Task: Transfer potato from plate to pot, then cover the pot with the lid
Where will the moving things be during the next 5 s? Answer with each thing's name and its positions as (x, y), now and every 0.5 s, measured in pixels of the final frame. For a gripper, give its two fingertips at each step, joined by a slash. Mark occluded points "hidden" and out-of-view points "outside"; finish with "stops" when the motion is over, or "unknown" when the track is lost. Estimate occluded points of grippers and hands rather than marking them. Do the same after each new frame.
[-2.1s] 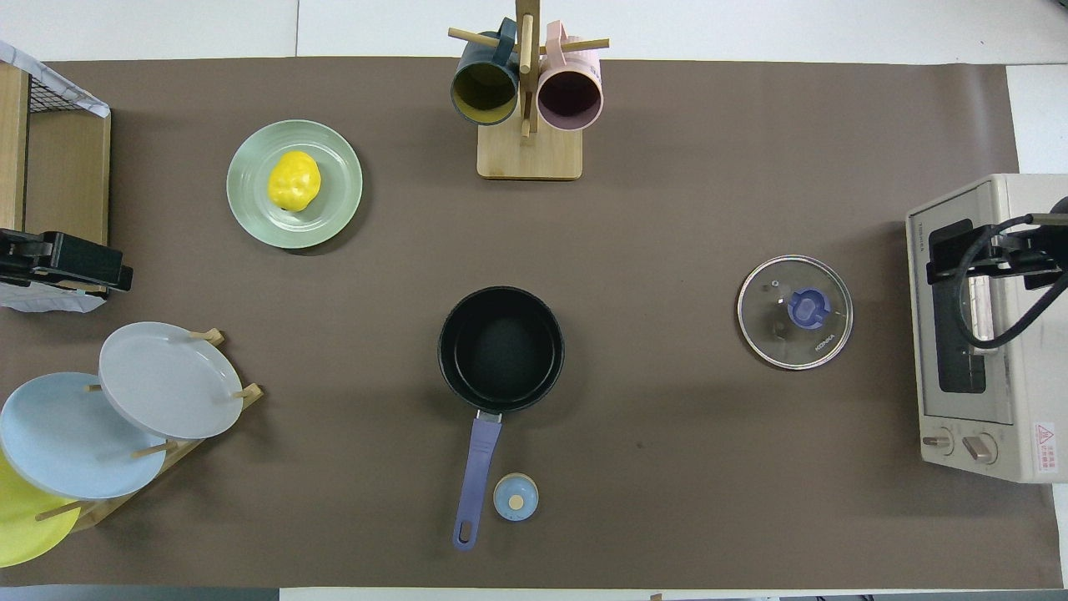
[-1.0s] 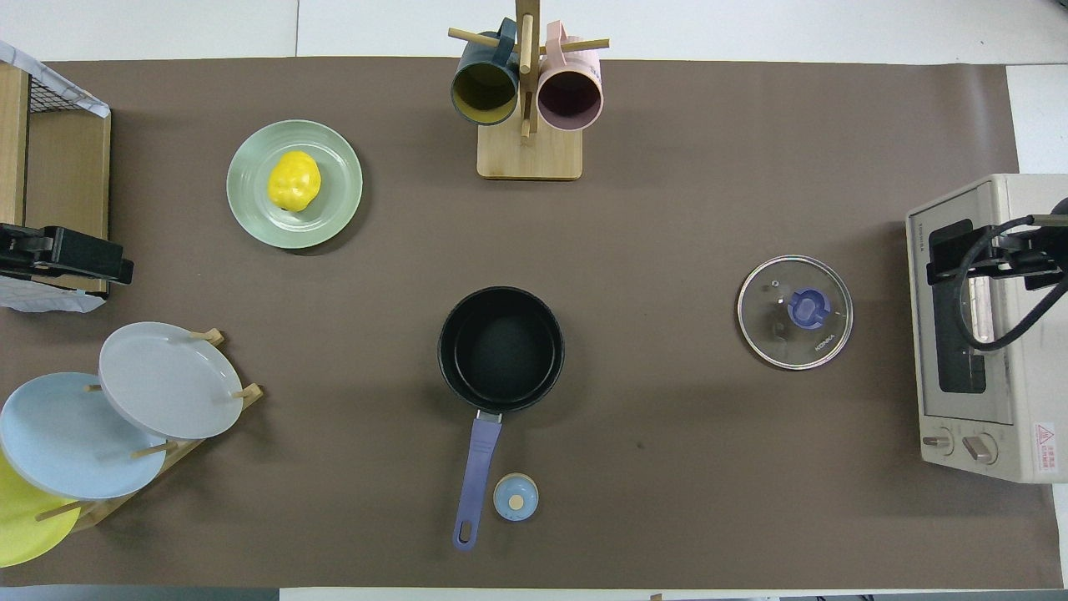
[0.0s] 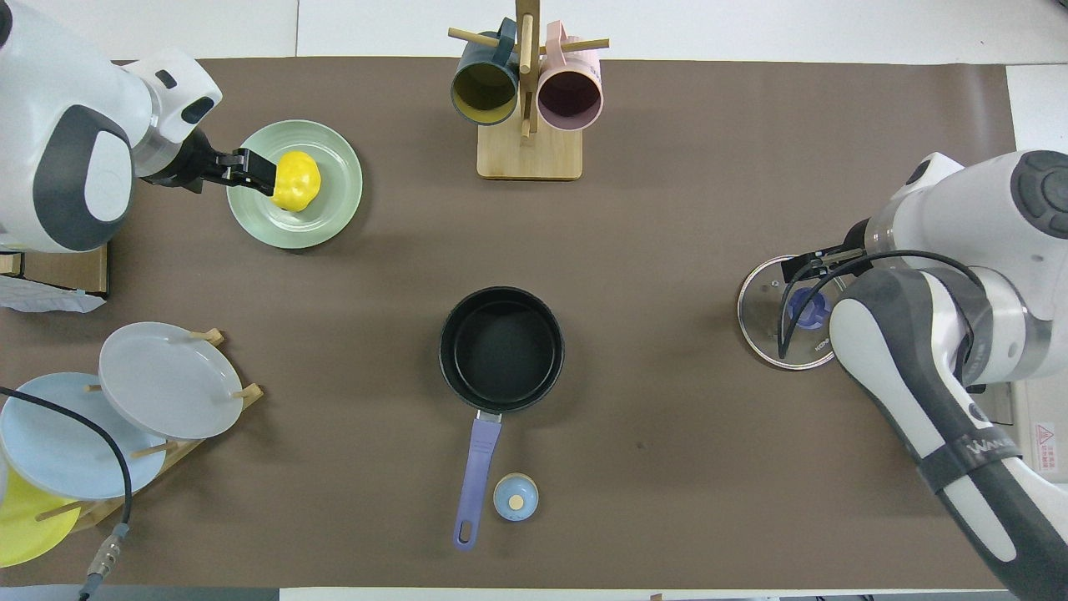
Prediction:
yellow potato: (294, 180) (294, 180) (294, 180) (294, 180) (295, 182) (295, 193) (314, 218) (466, 325) (497, 364) hidden hidden
glass lid with blue knob: (794, 312) (794, 312) (794, 312) (794, 312) (797, 311) (805, 296) (811, 280) (798, 279) stops
robot's left gripper: (269, 184)/(203, 183) (305, 178)/(245, 175) (312, 170)/(253, 167) (326, 179)/(269, 176) (324, 183)/(269, 180) (299, 168)/(259, 167) (345, 215)/(296, 221) (490, 322)/(446, 326) (514, 361)/(473, 363) (527, 371)/(487, 372) (528, 370)/(489, 371)
robot's right gripper: (848, 263)/(785, 275) (825, 282)/(770, 305) (829, 289)/(775, 312) (833, 295)/(780, 317) (822, 299)/(785, 314) (837, 284)/(795, 299) (843, 262)/(797, 279) (831, 260)/(784, 276) stops

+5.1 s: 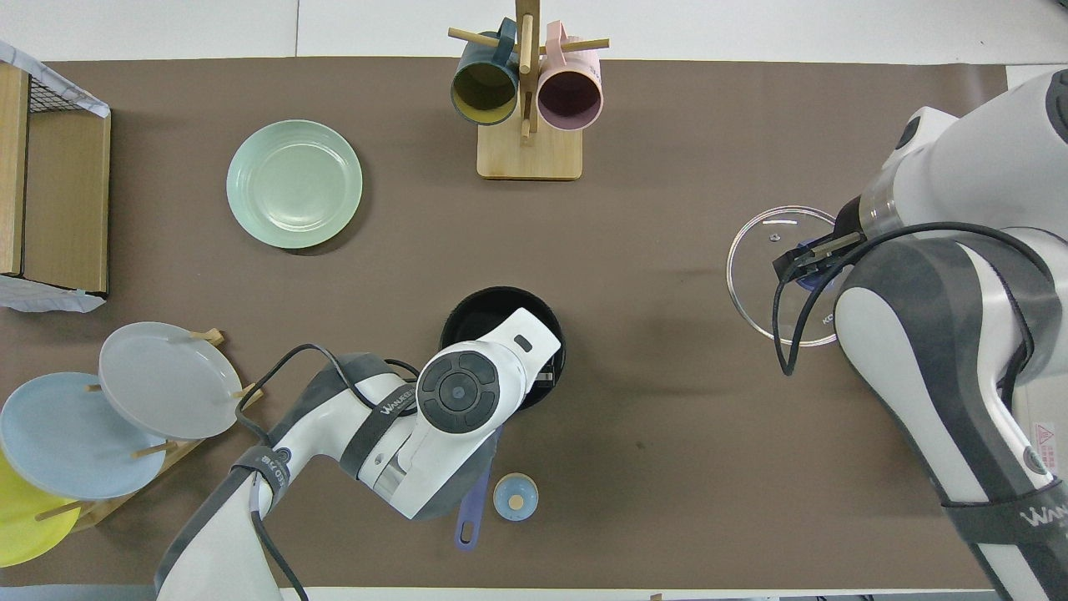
glass lid with blue knob: (798, 277) (789, 277) (651, 289) (499, 341) (502, 342) hidden hidden hidden hidden (499, 349) (499, 349)
robot's left gripper: (528, 370)/(489, 371) (510, 328)/(442, 334) (291, 244)/(204, 247) (182, 274)/(92, 264) (144, 306)/(47, 295) (151, 303)/(54, 298) (161, 293)/(66, 292) (148, 276)/(49, 275) (150, 277)/(51, 276) (158, 275)/(61, 273) (160, 276)/(63, 275)
robot's right gripper: (831, 258)/(784, 274) (825, 256)/(777, 271) (684, 275)/(631, 281) (523, 333)/(473, 337) (531, 329)/(484, 333) (531, 335)/(485, 339) (524, 337)/(478, 339) (526, 340)/(480, 341) stops

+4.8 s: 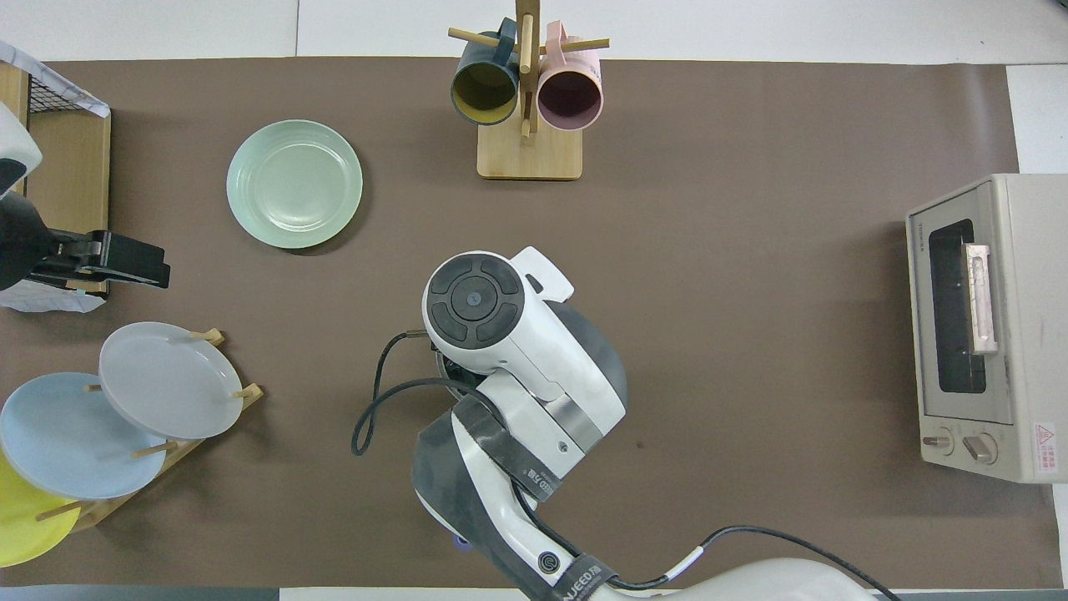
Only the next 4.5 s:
robot's left gripper: (158, 275)/(61, 274) (166, 279)/(71, 278) (164, 275)/(70, 275) (159, 276)/(65, 277) (152, 274)/(56, 276) (142, 275)/(43, 276) (123, 280)/(20, 281) (147, 283)/(51, 284) stops
robot's right gripper: (521, 346)/(475, 346) (522, 346)/(475, 346) (548, 319)/(478, 318) (745, 244)/(660, 245) (921, 273)/(827, 273) (975, 274)/(881, 273) (988, 268)/(893, 268) (999, 267)/(903, 268) stops

